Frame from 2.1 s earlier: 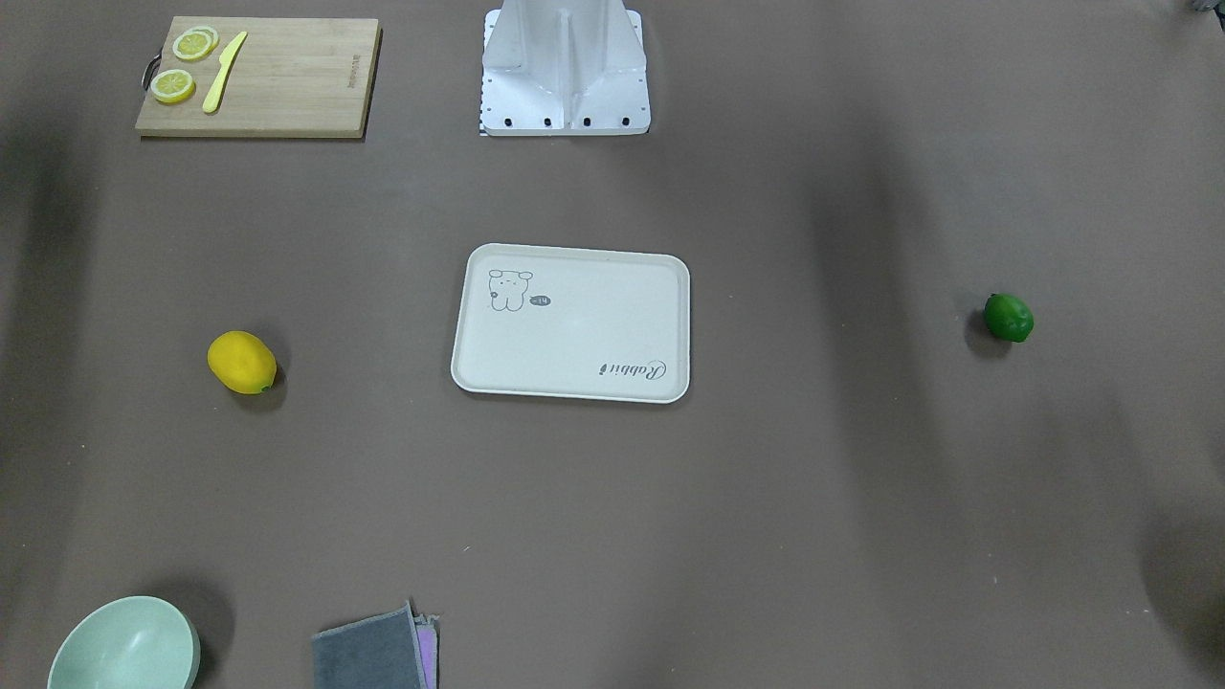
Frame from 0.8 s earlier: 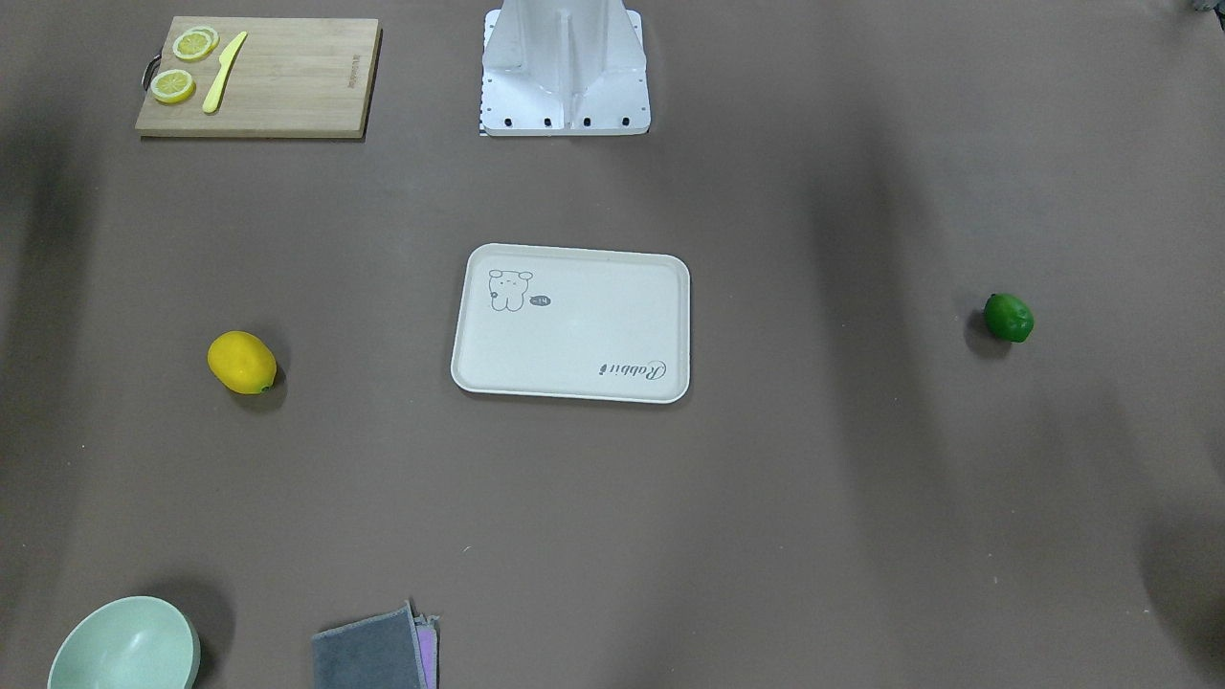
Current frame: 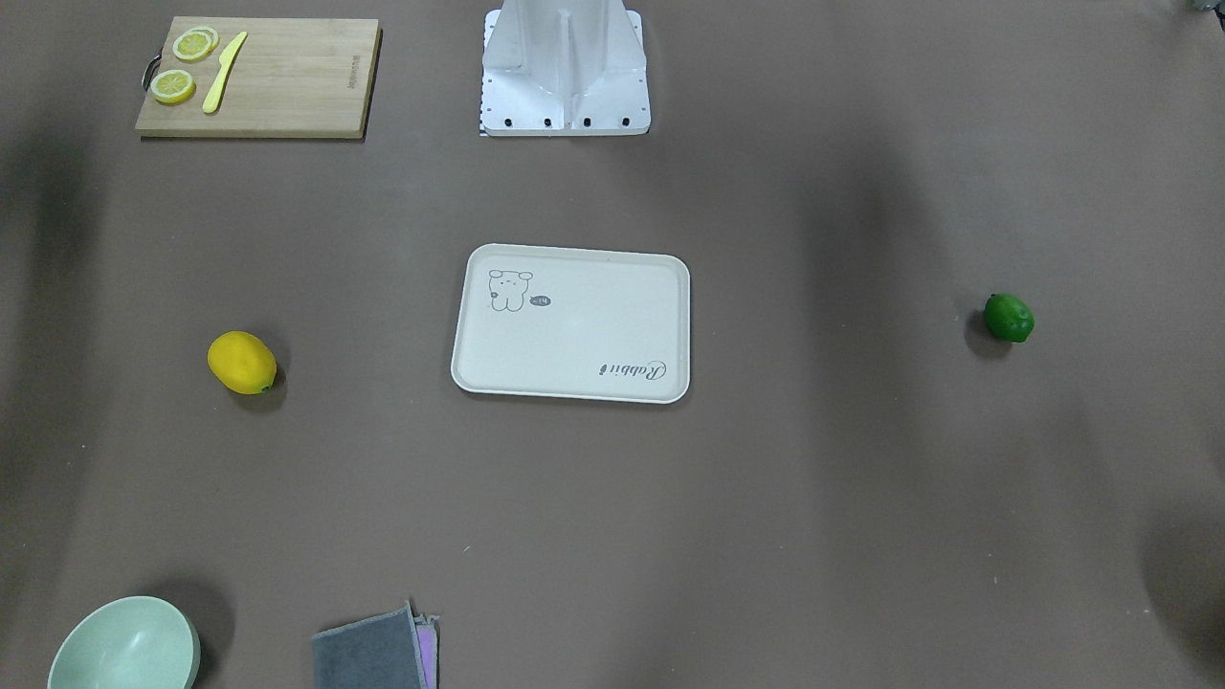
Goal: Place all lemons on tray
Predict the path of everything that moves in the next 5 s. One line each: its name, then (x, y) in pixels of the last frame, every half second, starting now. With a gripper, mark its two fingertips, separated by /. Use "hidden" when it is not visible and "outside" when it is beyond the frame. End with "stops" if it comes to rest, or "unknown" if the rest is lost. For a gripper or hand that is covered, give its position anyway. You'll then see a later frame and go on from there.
yellow lemon: (241, 362) (241, 362) (241, 362) (241, 362) (242, 362) (242, 363) (243, 363) (273, 362) (316, 358) (360, 355) (418, 342)
green lime-like lemon: (1009, 318) (1009, 318) (1009, 318) (1009, 318) (1009, 314) (1009, 308) (1009, 302) (935, 307) (825, 316) (716, 326) (653, 322)
robot's left gripper: outside (1142, 270)/(1080, 280) (1032, 299)/(972, 297) (1034, 300)/(975, 295) (1041, 307)/(982, 304) (1032, 323)/(974, 319) (1013, 310)/(980, 307) (1001, 296)/(970, 290) (903, 333)/(869, 322) (734, 341)/(697, 325) (640, 323)/(605, 309)
robot's right gripper: outside outside (78, 326)/outside (185, 347)/(107, 368) (249, 347)/(178, 375) (275, 359)/(208, 389) (285, 363)/(220, 395) (279, 363)/(223, 390) (293, 364)/(247, 389) (372, 355)/(327, 390) (461, 320)/(426, 362)

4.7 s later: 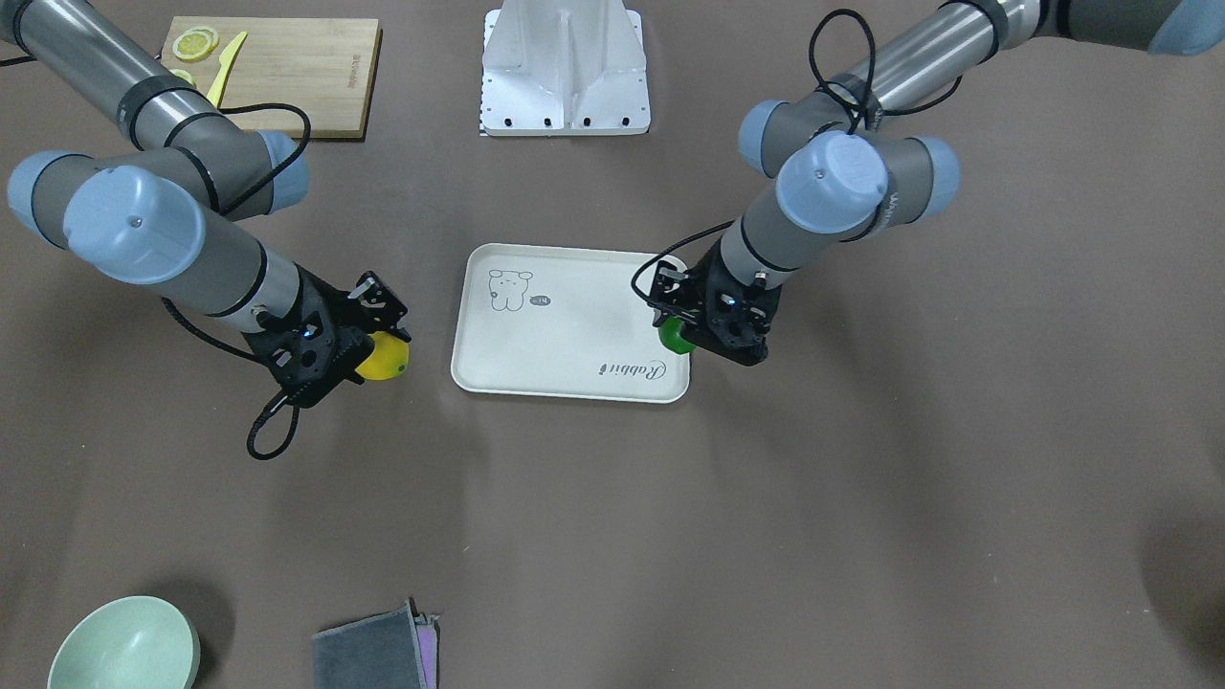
yellow lemon: (375, 354) (441, 335) (487, 324) (496, 327) (504, 329) (508, 332) stops
green lime-like lemon: (678, 329) (639, 318) (615, 311) stops
robot's left gripper: (695, 339)/(659, 324) (630, 319)/(594, 305) (635, 319)/(597, 305) (680, 303)/(614, 284) (870, 293)/(788, 276) (1173, 305)/(1067, 296) outside outside outside outside outside
robot's right gripper: (406, 343)/(364, 381) (483, 314)/(452, 358) (519, 306)/(491, 349) (519, 299)/(483, 356) (469, 328)/(425, 390) (337, 354)/(289, 414) (179, 386)/(114, 435) (48, 374)/outside outside outside outside

